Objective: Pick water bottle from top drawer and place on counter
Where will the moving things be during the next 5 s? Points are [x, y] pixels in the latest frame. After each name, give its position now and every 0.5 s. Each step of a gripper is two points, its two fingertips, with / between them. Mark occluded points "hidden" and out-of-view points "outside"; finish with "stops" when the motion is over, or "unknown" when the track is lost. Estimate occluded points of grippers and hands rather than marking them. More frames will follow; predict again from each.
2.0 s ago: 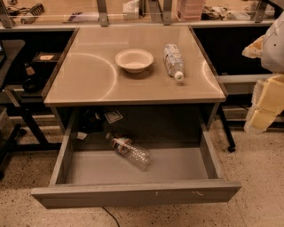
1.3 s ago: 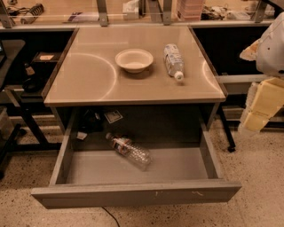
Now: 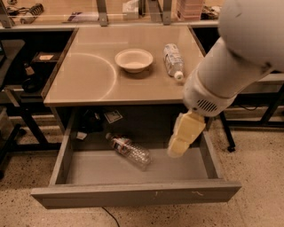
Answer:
robot gripper with yellow fingers: [173, 156]/[188, 87] [147, 164]/[168, 102] [130, 169]/[155, 112] [118, 173]/[145, 119] [105, 176]/[135, 126] [103, 163]/[133, 122] [106, 159]/[135, 121] [106, 162]/[136, 125] [107, 165]/[136, 130] [110, 167]/[138, 133] [113, 167]/[139, 137]

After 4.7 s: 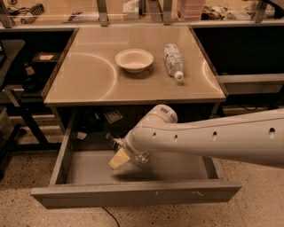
clear water bottle with red-trimmed label: [130, 150] [130, 150] [129, 151] [128, 151] [127, 151] [127, 150] [126, 149] [125, 145] [123, 139] [120, 132] [121, 125]
robot gripper with yellow fingers: [111, 168]/[139, 135] [114, 166]/[139, 138] [117, 164]/[137, 141] [120, 161]/[135, 144] [122, 159]/[132, 147] [121, 158]/[132, 146] [120, 158]/[131, 144] [118, 155]/[130, 141] [116, 149]/[127, 134] [113, 143]/[125, 128] [114, 135]/[126, 120]

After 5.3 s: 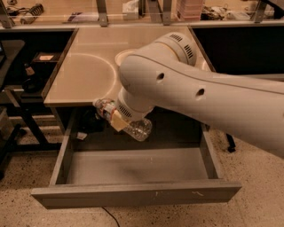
clear water bottle with red-trimmed label: [123, 119] [121, 103] [116, 93] [106, 82] [100, 76] [96, 74] [95, 72] [95, 72] [96, 72] [99, 72] [103, 74]
robot gripper with yellow fingers: [115, 129]/[127, 115] [113, 113]/[125, 98] [109, 103]/[120, 88] [100, 92]/[109, 78] [94, 86]/[103, 72] [91, 83]/[99, 70] [90, 81]/[98, 68] [90, 81]/[99, 68] [91, 80]/[99, 68] [90, 81]/[101, 65] [85, 86]/[105, 59]

